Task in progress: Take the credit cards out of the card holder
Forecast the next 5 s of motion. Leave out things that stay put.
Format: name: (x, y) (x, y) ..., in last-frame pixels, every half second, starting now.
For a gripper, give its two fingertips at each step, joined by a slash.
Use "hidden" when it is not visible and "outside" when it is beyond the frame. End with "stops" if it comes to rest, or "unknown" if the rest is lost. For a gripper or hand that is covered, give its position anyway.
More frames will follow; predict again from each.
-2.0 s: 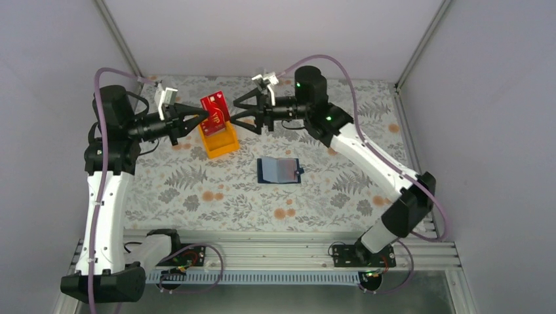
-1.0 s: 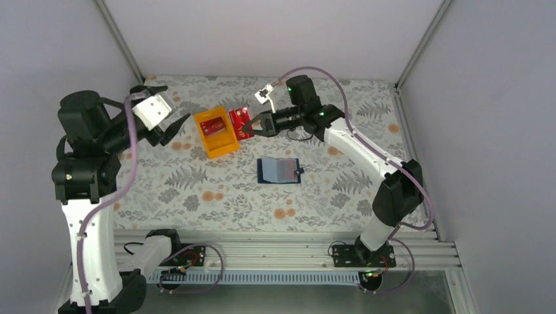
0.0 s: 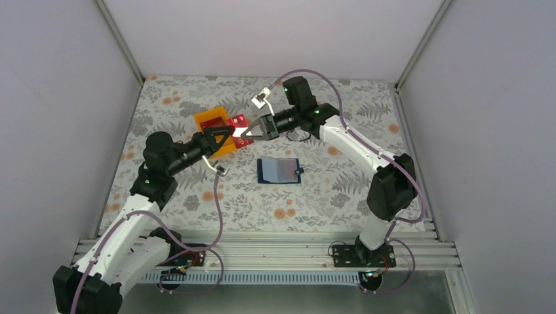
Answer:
red credit card: (240, 131) (238, 134) (213, 125) (213, 127) (213, 128) (213, 128) hidden hidden (213, 127) stops
robot's left gripper: (231, 129)/(228, 133) (231, 132)/(231, 132) (214, 99)/(214, 99) (209, 113)/(210, 114) (207, 117)/(207, 118) (207, 121)/(207, 122) (208, 122)/(214, 133) (223, 90)/(240, 105) (253, 169)/(270, 172) (261, 173)/(272, 174) (264, 171)/(272, 172)
robot's right gripper: (242, 136)/(242, 136) (240, 139)/(241, 139) (291, 108)/(304, 109) (306, 103)/(323, 103) (307, 104)/(323, 105) (307, 105)/(323, 105) (308, 105)/(323, 106) (294, 141)/(308, 142) (285, 164)/(295, 165) (275, 167)/(283, 168) (287, 159)/(297, 161)

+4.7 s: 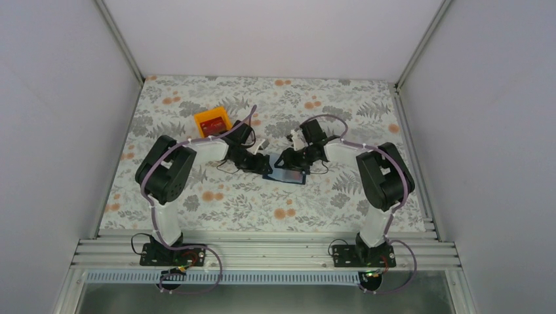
red credit card: (294, 172) hidden hidden hidden (310, 167) (310, 167) (310, 167) (309, 166) (306, 164) (305, 164) (297, 167)
blue card holder: (285, 170) (290, 170) (294, 171) (299, 170) (303, 169) (303, 169) (303, 169) (301, 168) (299, 166) (298, 168) (288, 170)
robot's left gripper: (264, 171)/(272, 172) (266, 171)/(275, 173) (276, 179)/(283, 181) (280, 180)/(282, 180) (281, 178)/(283, 178) (281, 177)/(283, 178) (281, 177)/(283, 177) (280, 176)/(283, 176) (276, 171)/(288, 173) (278, 175)/(290, 174) (276, 165)/(286, 164)
robot's right gripper: (276, 165)/(283, 167) (290, 166)/(300, 167) (284, 168)/(291, 170) (282, 168)/(289, 170) (307, 146)/(316, 149) (320, 161)/(335, 163) (308, 162)/(323, 163) (304, 160)/(320, 161) (301, 158)/(316, 160) (300, 158)/(314, 159) (288, 164)/(303, 164)

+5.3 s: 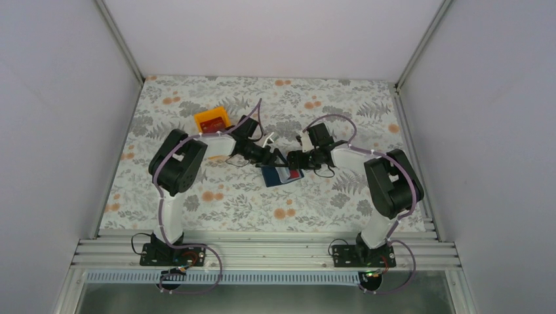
red credit card: (292, 169) (290, 171) (289, 172) (290, 164) (299, 146) (294, 148) (292, 141) (290, 134) (287, 132) (282, 133) (281, 131)
blue card holder: (281, 172) (280, 172) (279, 173) (280, 164) (285, 144) (282, 146) (283, 140) (284, 134) (282, 131) (278, 130) (274, 127)
robot's left gripper: (277, 166)/(288, 165) (277, 167)/(286, 166) (277, 167)/(280, 167) (279, 157)/(280, 157) (284, 138)/(284, 139) (281, 139)/(281, 141) (255, 97)/(258, 103) (289, 142)/(291, 148) (277, 130)/(280, 135) (275, 131)/(278, 137) (274, 131)/(274, 131)
robot's right gripper: (284, 166)/(300, 165) (279, 167)/(295, 168) (279, 167)/(295, 168) (291, 159)/(307, 160) (297, 147)/(306, 139) (300, 144)/(300, 143) (317, 128)/(319, 128) (295, 132)/(297, 132) (288, 129)/(290, 129) (284, 130)/(286, 129) (284, 128)/(285, 127)

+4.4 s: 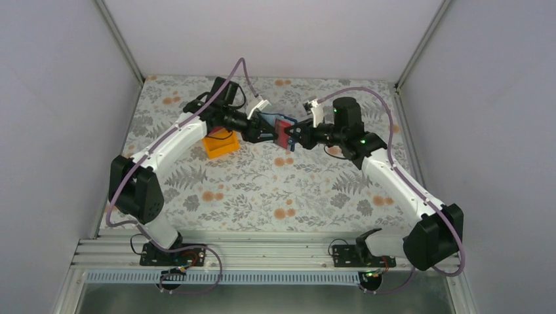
red credit card: (282, 134) (281, 131) (281, 129) (278, 127) (274, 123) (267, 112) (252, 80) (235, 61) (226, 43) (223, 27) (225, 49)
blue card holder: (278, 130) (275, 128) (274, 126) (273, 123) (276, 121) (285, 119) (290, 118) stops
robot's left gripper: (275, 131)/(278, 137) (274, 130)/(275, 131) (271, 129)/(271, 129) (266, 125)/(266, 125) (266, 125)/(266, 125) (259, 119)/(259, 120) (243, 86)/(244, 86) (214, 70)/(214, 71) (223, 46)/(223, 47) (207, 38)/(207, 39) (225, 67)/(225, 68)
robot's right gripper: (285, 130)/(286, 129) (284, 128)/(285, 126) (283, 132)/(284, 129) (287, 134)/(288, 133) (291, 134)/(291, 133) (299, 133)/(299, 132) (304, 130)/(305, 129) stops

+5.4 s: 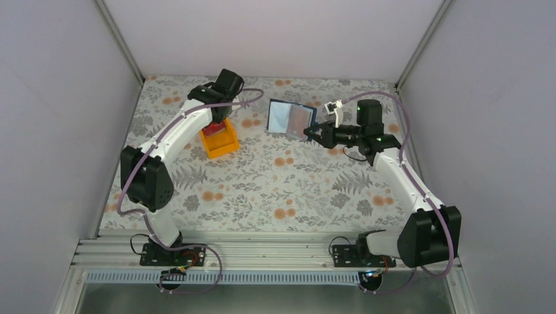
blue card holder: (291, 119) (292, 120) (292, 121) (291, 122) (291, 122) (290, 123) (286, 125) (277, 130) (274, 130) stops
robot's left gripper: (205, 104)/(205, 105) (212, 121)/(212, 121) (212, 123)/(213, 124) (210, 121)/(210, 122) (209, 120)/(213, 130) (215, 96)/(224, 113) (248, 96)/(259, 120) (257, 120)/(263, 140) (259, 124)/(262, 141) (261, 132)/(261, 134) (261, 133)/(261, 134)
robot's right gripper: (305, 131)/(306, 130) (305, 132)/(306, 131) (305, 132)/(306, 132) (305, 133)/(306, 132) (305, 133)/(306, 133) (304, 134)/(305, 133) (301, 136)/(302, 135) (295, 141)/(295, 141) (292, 140)/(293, 139) stops

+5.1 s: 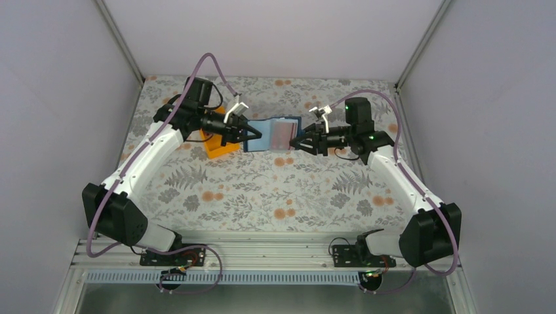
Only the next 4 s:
robot's left gripper: (261, 133)/(261, 135) (261, 134)/(261, 135) (260, 133)/(260, 135) (263, 128)/(264, 142) (265, 137)/(266, 138) (266, 137)/(266, 139) (268, 139)/(268, 141) stops
robot's right gripper: (290, 143)/(291, 139) (287, 139)/(289, 133) (277, 140)/(278, 139) (269, 145)/(270, 143) (270, 147)/(272, 143) (287, 138)/(290, 131) (286, 143)/(289, 138) (281, 145)/(282, 143) (284, 133)/(285, 133)

